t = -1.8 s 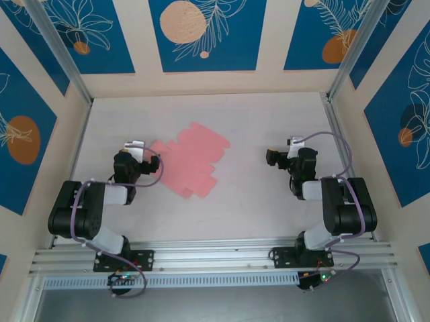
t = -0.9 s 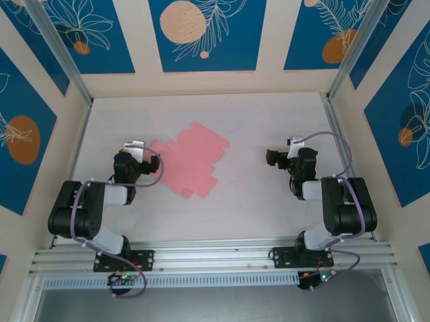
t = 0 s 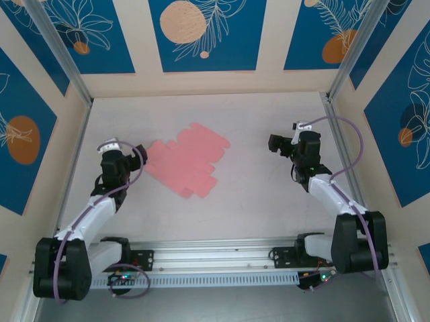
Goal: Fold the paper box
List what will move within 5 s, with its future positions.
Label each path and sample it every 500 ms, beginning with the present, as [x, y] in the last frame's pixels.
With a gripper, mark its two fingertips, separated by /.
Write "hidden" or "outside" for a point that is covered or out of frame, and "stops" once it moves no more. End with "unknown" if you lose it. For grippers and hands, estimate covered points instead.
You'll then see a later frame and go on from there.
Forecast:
pink paper box blank: [188, 160] [188, 160] [188, 160] [191, 159] [194, 163] [210, 171] [219, 174] [219, 174] [219, 174] [216, 170] [212, 165]
robot's left gripper: [116, 157]/[138, 148] [137, 179]/[151, 164] [146, 173]/[160, 159] [149, 166]/[160, 155] [158, 151]/[167, 142] [188, 127]/[198, 122] [179, 137]/[190, 137] [176, 147]/[186, 149] [176, 147]/[187, 149] [168, 136]/[183, 139] [176, 111]/[190, 123]
robot's right gripper: [275, 136]/[298, 139] [259, 144]/[282, 147] [219, 131]/[239, 130] [212, 137]/[224, 137] [220, 161]/[230, 161] [219, 176]/[233, 177] [224, 135]/[238, 137] [235, 134]/[249, 138] [229, 140]/[237, 143] [232, 138]/[233, 138] [234, 132]/[234, 132]

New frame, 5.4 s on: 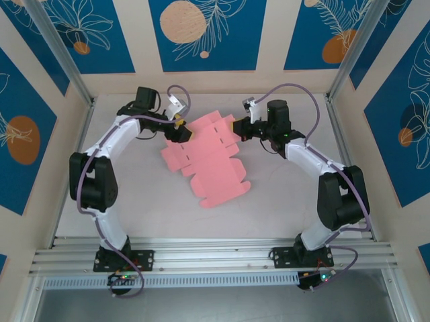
robot's left gripper: [186, 124]/[193, 134] [190, 131]/[191, 133] [198, 136]/[198, 136] [203, 128]/[203, 128] [207, 128]/[207, 128] [206, 131]/[206, 131] [206, 131]/[206, 131] [207, 136]/[207, 136] [203, 133]/[203, 133] [196, 129]/[196, 129] [196, 129]/[196, 129]
robot's right gripper: [231, 124]/[231, 124] [230, 123]/[230, 123] [237, 130]/[246, 130] [251, 119]/[262, 122] [232, 117]/[244, 120] [221, 122]/[232, 126] [217, 124]/[224, 127] [229, 136]/[237, 141] [239, 144]/[246, 148] [235, 143]/[242, 148] [230, 139]/[236, 143]

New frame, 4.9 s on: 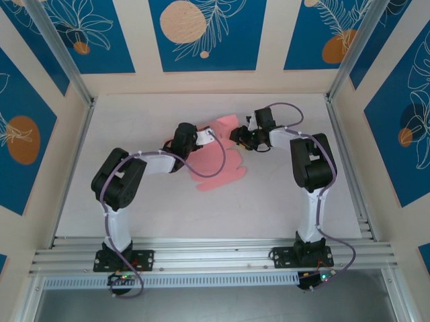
robot's right gripper: [230, 138]/[237, 143] [227, 139]/[231, 141] [220, 138]/[224, 140] [222, 143]/[226, 145] [241, 129]/[244, 131] [245, 119]/[248, 122] [236, 134]/[238, 137] [235, 135]/[238, 138] [241, 120]/[245, 123] [232, 127]/[235, 130] [231, 135]/[234, 138]

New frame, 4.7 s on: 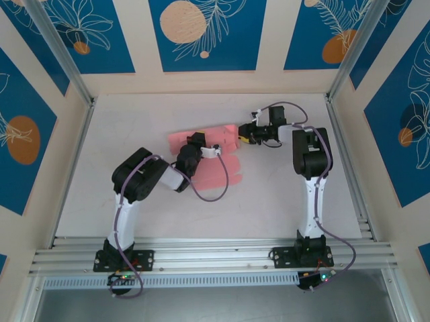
robot's left gripper: [204, 133]/[204, 133] [203, 132]/[203, 132] [204, 133]/[204, 133] [205, 133]/[205, 133] [204, 133]/[204, 133] [203, 133]/[203, 133] [208, 137]/[208, 137] [208, 138]/[208, 138] [207, 131]/[212, 142] [163, 120]/[189, 130] [175, 139]/[189, 139]
robot's right gripper: [234, 134]/[236, 136] [228, 136]/[231, 139] [229, 137]/[232, 139] [225, 141]/[229, 143] [220, 140]/[226, 141] [218, 141]/[225, 141] [223, 148]/[231, 148] [226, 147]/[230, 146] [229, 146]/[231, 146] [231, 144]/[233, 144] [232, 151]/[234, 151]

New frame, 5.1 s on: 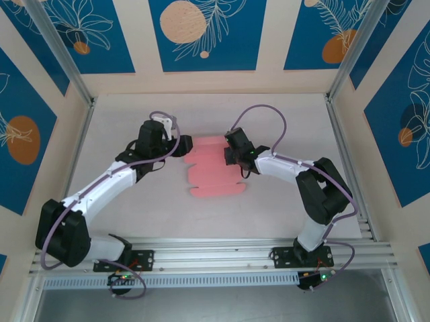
robot's left gripper: [177, 140]/[190, 140] [184, 147]/[197, 145] [194, 147]/[205, 144] [195, 143]/[205, 140] [177, 161]/[194, 157] [181, 167]/[194, 164] [185, 161]/[196, 158] [192, 159]/[200, 158] [183, 160]/[194, 160] [143, 147]/[154, 144] [152, 146]/[159, 143]
robot's right gripper: [233, 152]/[234, 151] [233, 152]/[234, 152] [231, 153]/[232, 153] [230, 152]/[231, 152] [230, 154]/[231, 154] [228, 155]/[230, 155] [227, 155]/[229, 155] [225, 157]/[227, 157] stops

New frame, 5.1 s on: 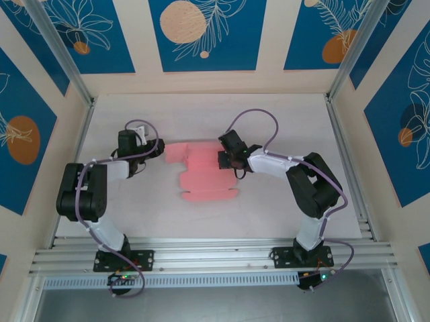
pink paper box blank: [205, 168] [206, 168] [210, 168] [209, 167] [208, 166] [207, 166] [204, 166] [200, 166] [198, 169] [197, 174] [197, 176]
robot's left gripper: [157, 145]/[164, 143] [175, 146]/[181, 144] [182, 153]/[188, 152] [179, 158]/[186, 157] [181, 159]/[189, 158] [185, 154]/[192, 154] [185, 151]/[192, 153] [183, 149]/[185, 150] [178, 149]/[179, 149] [172, 160]/[173, 160] [171, 163]/[172, 162]
robot's right gripper: [225, 159]/[226, 159] [224, 157]/[225, 156] [225, 158]/[227, 157] [225, 157]/[226, 157] [225, 157]/[226, 157] [224, 156]/[225, 156] [222, 157]/[223, 157] [220, 159]/[221, 159] [216, 157]/[217, 157] stops

